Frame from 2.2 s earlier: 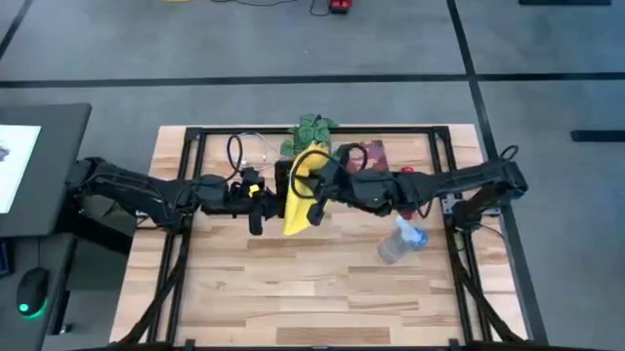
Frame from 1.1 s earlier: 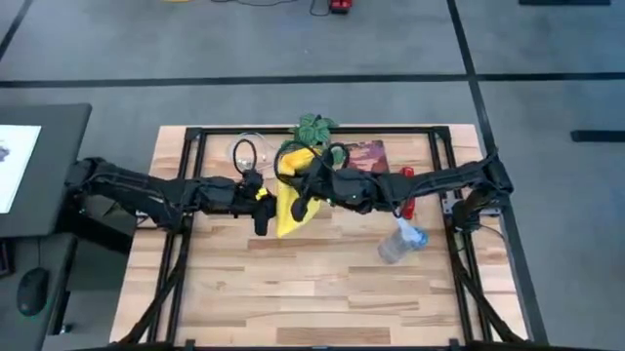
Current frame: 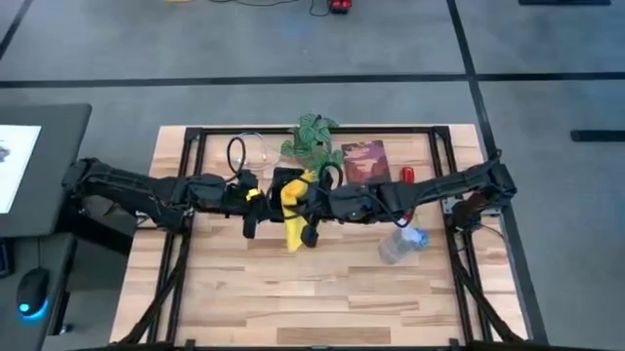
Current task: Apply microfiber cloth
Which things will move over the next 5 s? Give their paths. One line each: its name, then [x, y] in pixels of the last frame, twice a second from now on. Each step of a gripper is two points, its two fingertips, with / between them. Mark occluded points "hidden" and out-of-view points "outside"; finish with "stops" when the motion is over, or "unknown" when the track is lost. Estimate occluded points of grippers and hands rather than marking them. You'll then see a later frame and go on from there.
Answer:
yellow microfiber cloth: [297, 208] [296, 208] [295, 208] [294, 207] [298, 199] [300, 196] [293, 206] [291, 207] [289, 205] [288, 198] [288, 206]
black smartphone: [285, 195] [283, 187] [282, 178] [280, 171] [279, 172] [279, 179] [281, 186] stops
left gripper: [283, 210]/[282, 214] [282, 203]/[281, 208] [280, 196]/[280, 201] [279, 190]/[279, 195] [280, 190]/[280, 194] [281, 194]/[281, 199] [281, 200]/[281, 205] stops
right gripper: [285, 205]/[284, 209] [284, 204]/[283, 208] [282, 203]/[282, 207] [281, 201]/[281, 205] [286, 191]/[286, 195] [287, 190]/[287, 194] [278, 202]/[278, 206] [279, 197]/[279, 201] [278, 190]/[278, 193] [275, 180]/[274, 184] [276, 194]/[276, 197]

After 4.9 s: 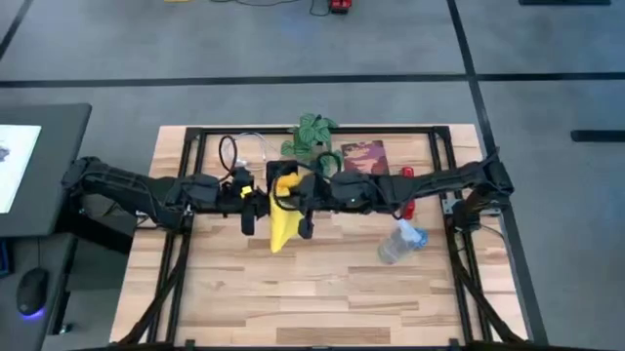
yellow microfiber cloth: [288, 209] [288, 198] [288, 191] [290, 201] [294, 201] [291, 202] [289, 200] [295, 208] [289, 214] [293, 210] [294, 204]
black smartphone: [281, 189] [281, 193] [280, 194] [276, 186] [275, 186] [276, 188] [279, 188] [279, 186] [278, 176] [280, 177] [281, 188]
right gripper: [276, 197]/[276, 201] [275, 180]/[275, 184] [275, 170]/[274, 174] [279, 187]/[279, 191] [282, 187]/[282, 190] [279, 190]/[279, 193] [277, 187]/[277, 191] [285, 203]/[285, 207] [274, 210]/[274, 214] [283, 201]/[283, 205] [283, 193]/[283, 197]

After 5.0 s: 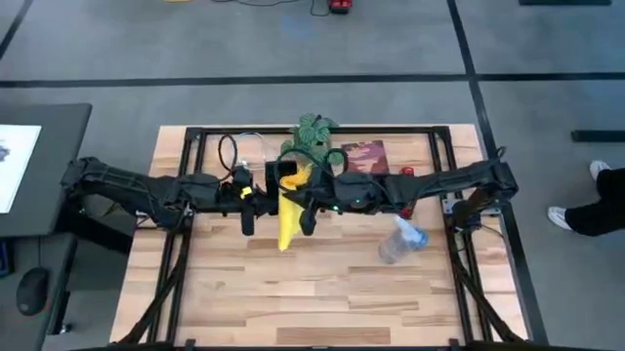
yellow microfiber cloth: [294, 204] [300, 200] [306, 196] [317, 226] [333, 258] stops
black smartphone: [281, 188] [279, 190] [277, 191] [275, 191] [274, 201] [271, 231] [263, 253] [261, 256] stops
left gripper: [281, 203]/[281, 208] [281, 204]/[280, 209] [280, 205]/[279, 210] [276, 204]/[275, 209] [273, 212]/[271, 218] [263, 243]/[260, 247] [254, 266]/[251, 269] [252, 270]/[248, 273] [248, 276]/[244, 279] stops
right gripper: [283, 193]/[283, 197] [289, 193]/[289, 197] [295, 192]/[295, 196] [310, 222]/[310, 226] [326, 245]/[328, 252] [306, 217]/[315, 233] [276, 220]/[285, 229] [274, 231]/[280, 239] [273, 242]/[277, 249] [273, 246]/[276, 251] [272, 247]/[274, 252]

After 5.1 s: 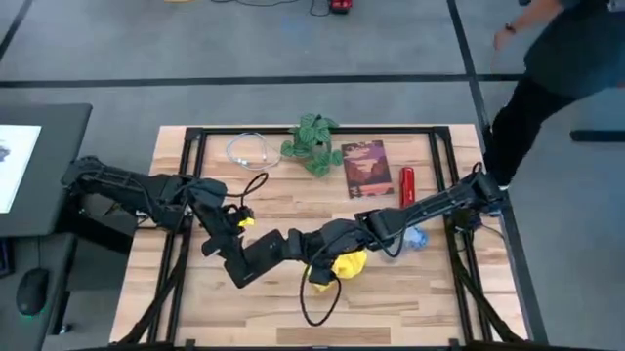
yellow microfiber cloth: [335, 260] [335, 260] [335, 260] [335, 260] [335, 260] [335, 260] [335, 260] [335, 260] [333, 261] [319, 247] [302, 229]
black smartphone: [258, 257] [265, 253] [272, 250] [305, 240] [301, 231] [293, 230] [286, 229] [276, 227] stops
left gripper: [247, 272]/[242, 275] [254, 261]/[247, 264] [262, 250]/[252, 253] [283, 210]/[280, 219] [288, 224]/[285, 235] [292, 235]/[288, 243] [285, 233]/[282, 238] [279, 229]/[277, 235] [278, 228]/[276, 234] [280, 230]/[278, 236] [282, 233]/[280, 238]
right gripper: [271, 247]/[273, 252] [277, 245]/[278, 250] [282, 243]/[283, 248] [310, 237]/[311, 242] [310, 226]/[313, 231] [303, 222]/[307, 227] [307, 225]/[314, 231] [324, 237]/[336, 240] [324, 246]/[330, 248] [309, 238]/[311, 240] [291, 225]/[292, 228]

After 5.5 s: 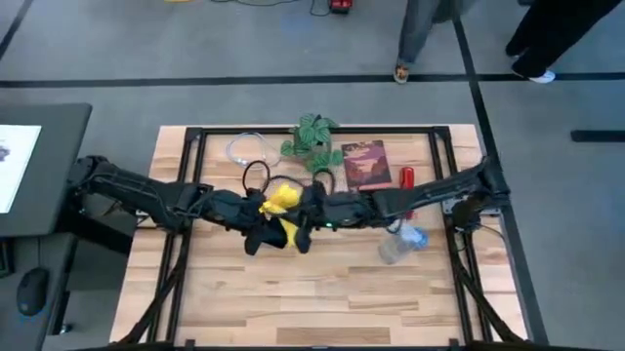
yellow microfiber cloth: [285, 212] [294, 213] [297, 213] [300, 214] [303, 207] [303, 216] [299, 218] [295, 217] [296, 211] [301, 211] [306, 214]
black smartphone: [280, 225] [280, 222] [282, 221] [284, 219] [287, 215] [285, 217] [283, 217] [282, 219] [286, 214] stops
right gripper: [272, 213]/[272, 216] [276, 206]/[275, 210] [282, 215]/[282, 219] [288, 225]/[288, 229] [293, 207]/[292, 211] [289, 221]/[289, 224] [283, 219]/[283, 223] [280, 212]/[279, 216] [285, 204]/[285, 208] [292, 214]/[292, 217] [296, 218]/[296, 222]

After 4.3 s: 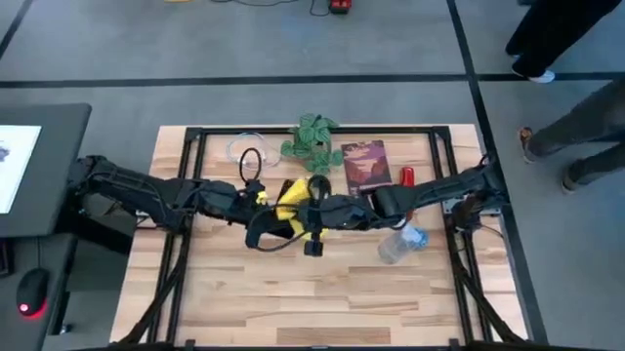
yellow microfiber cloth: [299, 210] [304, 213] [309, 216] [312, 219] [321, 237] [334, 220] [327, 225] [321, 240] [321, 258] stops
black smartphone: [287, 210] [287, 212] [286, 215] [284, 220] [275, 228] [270, 215] [262, 226] [266, 237] [278, 240] stops
left gripper: [288, 225]/[285, 230] [288, 228]/[285, 233] [287, 230]/[284, 235] [285, 234]/[282, 239] [273, 241]/[270, 246] [270, 227]/[268, 232] [263, 233]/[261, 239] [264, 240]/[262, 246] [259, 238]/[258, 241] [257, 216]/[255, 221] [253, 192]/[253, 201]
right gripper: [290, 212]/[290, 215] [295, 216]/[295, 220] [299, 221]/[299, 225] [304, 225]/[304, 229] [320, 215]/[321, 219] [330, 206]/[331, 210] [330, 206]/[331, 210] [321, 231]/[323, 235] [313, 223]/[312, 244] [350, 182]/[348, 200] [379, 166]/[379, 181]

